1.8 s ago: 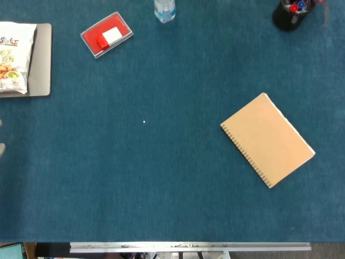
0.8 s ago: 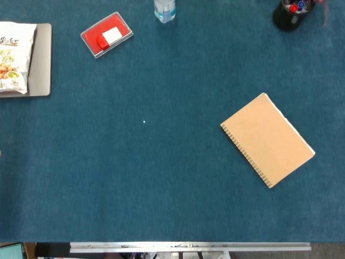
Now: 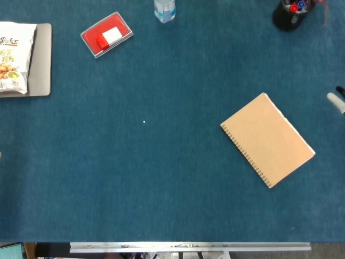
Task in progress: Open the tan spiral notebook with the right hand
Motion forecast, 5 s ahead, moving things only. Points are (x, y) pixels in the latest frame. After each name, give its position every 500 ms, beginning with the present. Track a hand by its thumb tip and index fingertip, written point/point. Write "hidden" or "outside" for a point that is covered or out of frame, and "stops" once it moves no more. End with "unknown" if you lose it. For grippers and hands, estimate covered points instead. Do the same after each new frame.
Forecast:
right robot hand: (344, 129)/(328, 94) (343, 139)/(321, 105) (333, 143)/(308, 110) (319, 145)/(295, 113) (310, 146)/(286, 116) (300, 155)/(274, 125) (291, 165)/(264, 134) (305, 155)/(279, 124) (312, 152)/(287, 122) (312, 153)/(289, 122) (309, 155)/(285, 124)

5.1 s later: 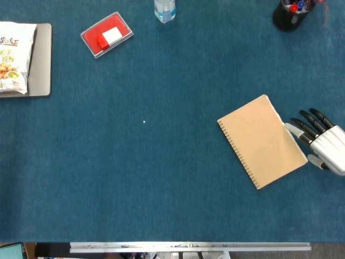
tan spiral notebook: (262, 141) (259, 141) (254, 142) (248, 143) (246, 143) (246, 143) (246, 143) (246, 143) (246, 143) (246, 143) (242, 141)
right robot hand: (308, 156)/(285, 125) (303, 158)/(280, 129) (293, 165)/(270, 136) (283, 173)/(258, 144) (284, 173)/(260, 144) (300, 152)/(265, 127) (292, 149)/(256, 126) (285, 151)/(251, 128) (280, 151)/(248, 126) (275, 151)/(243, 127) (269, 149)/(240, 126)

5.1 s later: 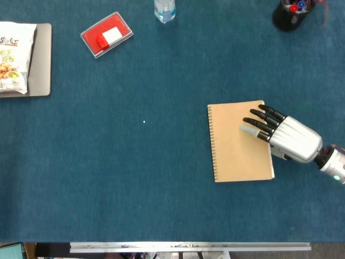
tan spiral notebook: (240, 141) (237, 140) (236, 139) (238, 140) (246, 141) (268, 151) (298, 160) (298, 161) (296, 161) (281, 164) (271, 166)
right robot hand: (268, 149)/(240, 126) (264, 147)/(241, 129) (264, 146)/(247, 134) (265, 145)/(254, 135) (273, 145)/(263, 136) (293, 155)/(284, 147) (308, 163)/(299, 158) (293, 163)/(282, 156) (282, 163)/(262, 152) (265, 162)/(242, 145) (249, 166)/(227, 147)

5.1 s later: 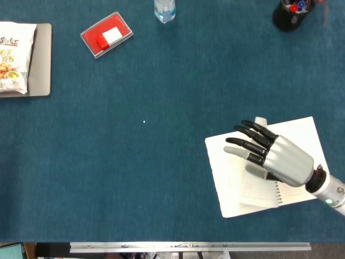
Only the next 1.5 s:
right robot hand: (246, 167)/(224, 148) (241, 166)/(220, 147) (260, 158)/(237, 137) (284, 149)/(258, 127)

